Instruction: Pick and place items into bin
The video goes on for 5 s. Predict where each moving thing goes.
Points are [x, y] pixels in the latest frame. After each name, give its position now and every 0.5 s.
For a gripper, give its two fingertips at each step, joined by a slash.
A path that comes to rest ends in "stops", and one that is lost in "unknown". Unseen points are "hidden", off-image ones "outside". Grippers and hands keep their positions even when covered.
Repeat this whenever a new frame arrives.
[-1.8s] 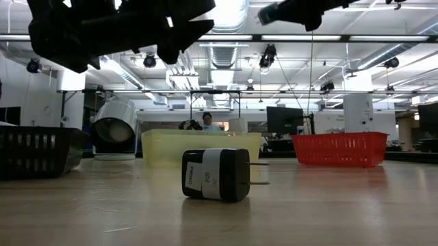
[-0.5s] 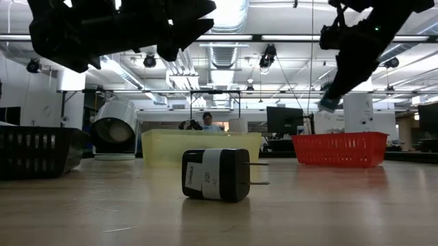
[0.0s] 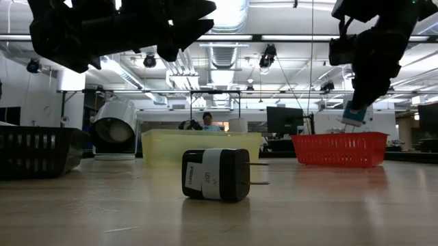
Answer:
blue and white plug adapter: [354, 114] [364, 120] hidden hidden hidden hidden hidden hidden hidden hidden hidden
robot's left gripper: [212, 21]/[214, 8] [212, 21]/[214, 8] [212, 22]/[214, 8] [214, 29]/[215, 16] [227, 23]/[217, 7] [231, 3]/outside [243, 61]/[229, 34] [241, 118]/[222, 102] [235, 150]/[216, 150] [232, 156]/[212, 158] [230, 158]/[211, 162]
robot's right gripper: [353, 110]/[353, 115] [363, 114]/[363, 119] [357, 112]/[357, 118] [306, 63]/[300, 72] [297, 38]/[286, 44] [295, 36]/[285, 41] [295, 36]/[285, 41] [297, 39]/[286, 44] stops

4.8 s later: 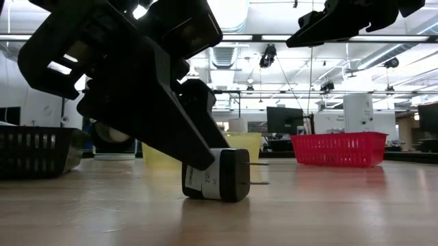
black charger with white label: [216, 175] [218, 174] [225, 158] [240, 120] [253, 77] [261, 13] hidden hidden hidden hidden hidden
robot's left gripper: [231, 158]/[210, 161] [227, 160]/[211, 164] [226, 160]/[215, 163] [227, 157]/[219, 158] [257, 64]/[255, 59] [262, 9]/[264, 6] outside outside outside outside outside
robot's right gripper: [297, 41]/[286, 45] [297, 41]/[286, 45] [297, 41]/[286, 45] [292, 27]/[282, 32] [290, 19]/[280, 24] [288, 12]/[279, 16] outside outside outside outside outside

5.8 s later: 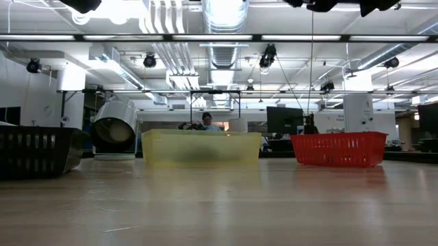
robot's left gripper: outside outside [218, 6]/[230, 12] [217, 7]/[229, 13] [216, 8]/[228, 14] [216, 8]/[228, 14] [232, 26]/[240, 22] [218, 37]/[219, 33] [146, 37]/[146, 37] [116, 50]/[116, 50] [107, 64]/[107, 64]
robot's right gripper: outside [258, 34]/[257, 33] [288, 103]/[289, 103] [309, 127]/[311, 127] [330, 135]/[335, 135] [331, 131]/[335, 131] [288, 101]/[289, 102] [291, 107]/[291, 106] [293, 108]/[293, 108] [293, 108]/[293, 108] [307, 86]/[304, 86]

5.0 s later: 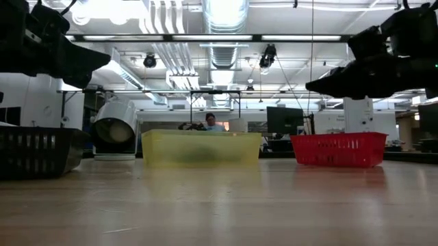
robot's left gripper: [107, 64]/[107, 64] [107, 68]/[107, 68] [106, 72]/[106, 72] [103, 69]/[103, 69] [100, 59]/[100, 59] stops
robot's right gripper: [307, 86]/[304, 86] [323, 69]/[318, 70] [343, 65]/[340, 66] [349, 59]/[345, 61] stops

